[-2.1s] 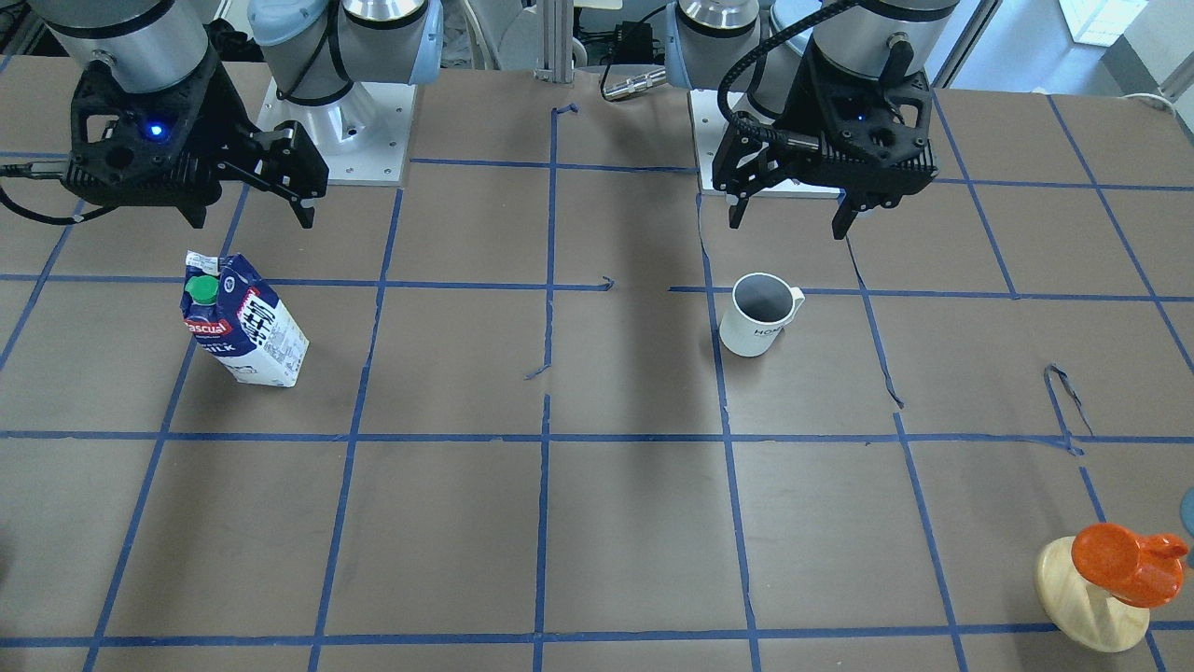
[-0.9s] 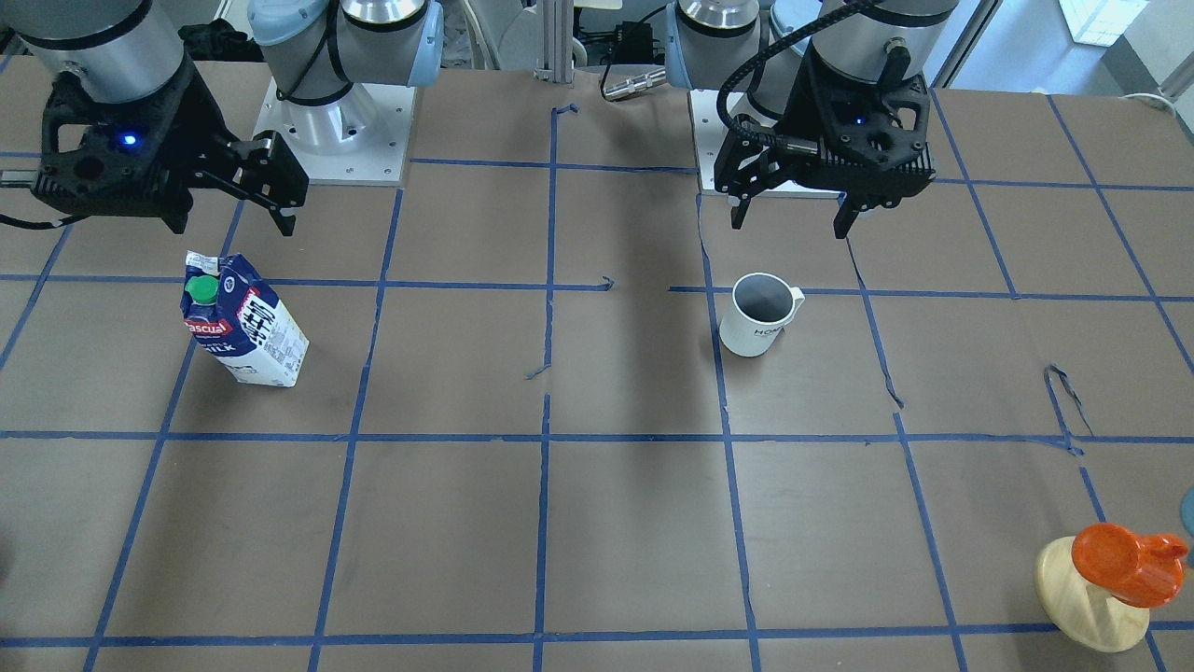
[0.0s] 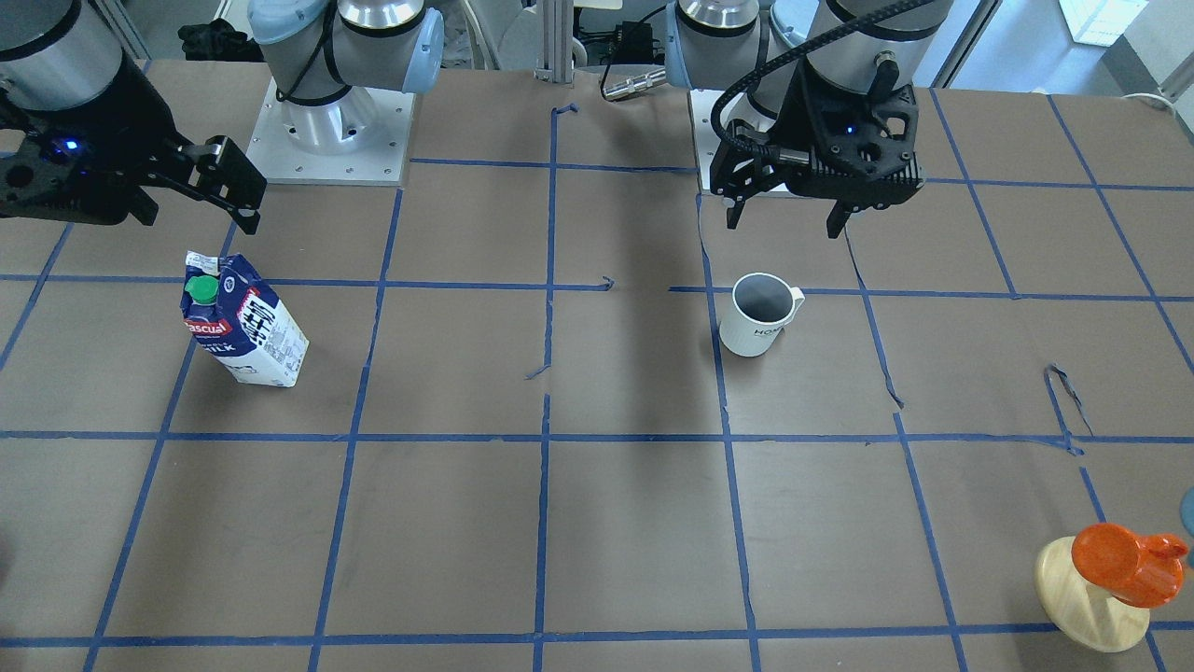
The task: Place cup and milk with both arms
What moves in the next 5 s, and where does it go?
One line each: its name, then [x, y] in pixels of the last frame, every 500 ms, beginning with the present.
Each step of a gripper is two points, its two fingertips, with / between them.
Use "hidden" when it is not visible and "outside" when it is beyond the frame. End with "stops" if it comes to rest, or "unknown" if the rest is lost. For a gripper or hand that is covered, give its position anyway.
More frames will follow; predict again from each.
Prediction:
white mug: [759, 314] [759, 314] [759, 314] [759, 314] [754, 314] [754, 318] [797, 349] [840, 381] [843, 408] [750, 410] [657, 412]
robot's left gripper: [825, 232]/[734, 224] [818, 236]/[729, 229] [791, 244]/[712, 241] [761, 279]/[695, 278] [753, 295]/[695, 292] [728, 304]/[720, 304] [741, 323]/[738, 323] [807, 357]/[804, 356] [860, 398]/[857, 397] [849, 410]/[846, 409] [665, 408]/[662, 408]
robot's right gripper: [251, 227]/[158, 218] [271, 228]/[176, 223] [220, 254]/[133, 253] [239, 275]/[160, 274] [237, 287]/[159, 285] [237, 293]/[164, 290] [229, 296]/[180, 294] [216, 298]/[184, 297] [196, 293]/[162, 291] [216, 288]/[181, 287] [252, 281]/[216, 279]

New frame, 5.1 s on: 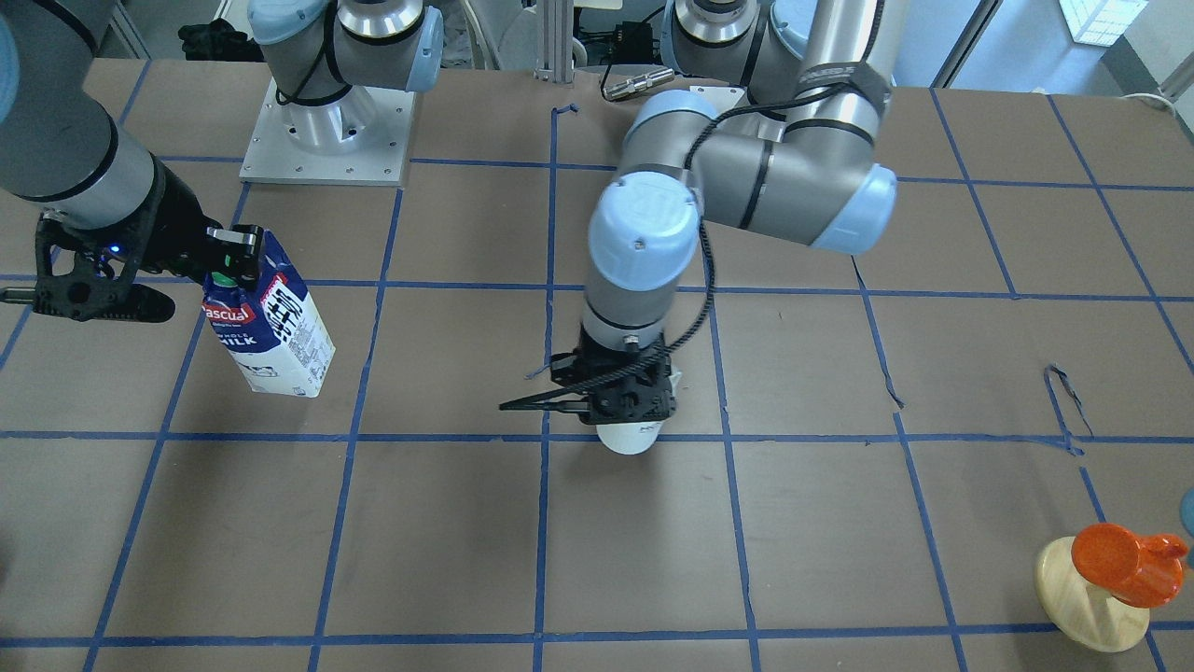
blue and white milk carton: [271, 317] [272, 316] [289, 319] [347, 331] [405, 342] [443, 348] [455, 346] [467, 344] stops
white mug: [631, 413] [578, 383] [541, 362] stops
robot's left gripper: [607, 399]/[604, 400] [514, 358]/[511, 358] [535, 349]/[498, 353] [622, 331]/[542, 326] [750, 248]/[663, 239] [842, 248]/[751, 233] [859, 247]/[768, 231] [859, 244]/[767, 229] [859, 244]/[768, 230] [860, 246]/[769, 240] [860, 246]/[769, 241]
robot's right gripper: [254, 281]/[217, 279] [252, 281]/[215, 279] [260, 277]/[223, 276] [317, 270]/[281, 271] [388, 286]/[354, 288] [440, 309]/[407, 309] [455, 307]/[423, 308] [468, 310]/[437, 311] [471, 311]/[439, 312] [484, 315]/[411, 318] [420, 307]/[332, 305]

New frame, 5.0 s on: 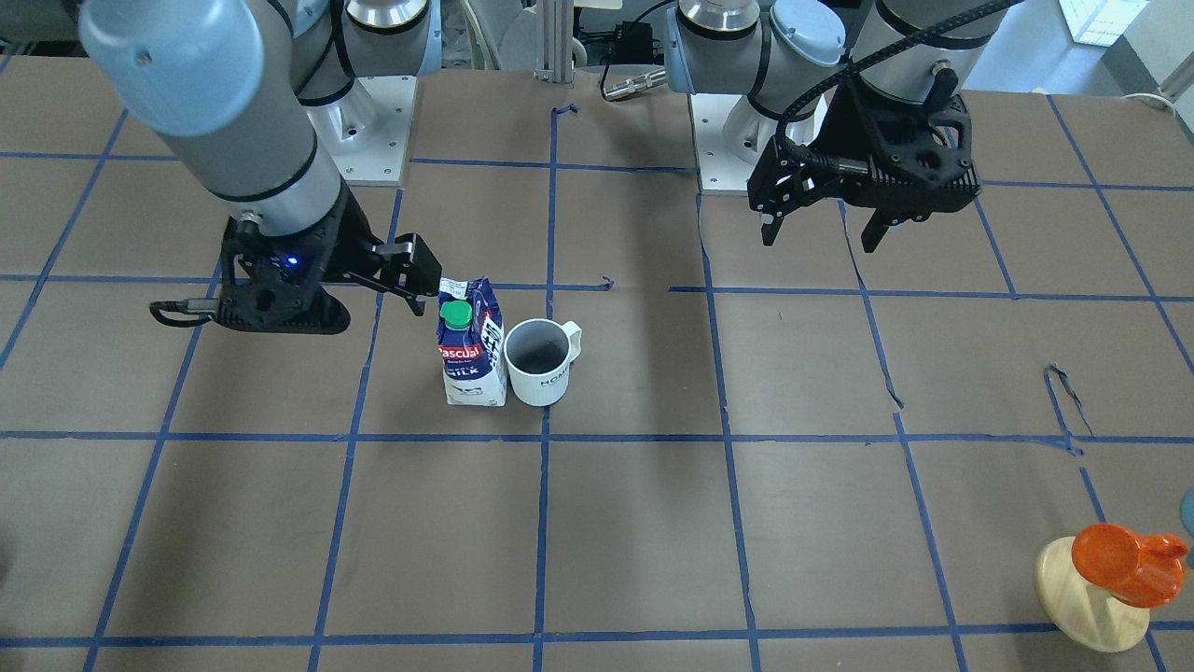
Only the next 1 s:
robot's right gripper: [420, 307]/[332, 305] [347, 260]/[249, 258] [309, 245]/[209, 240]

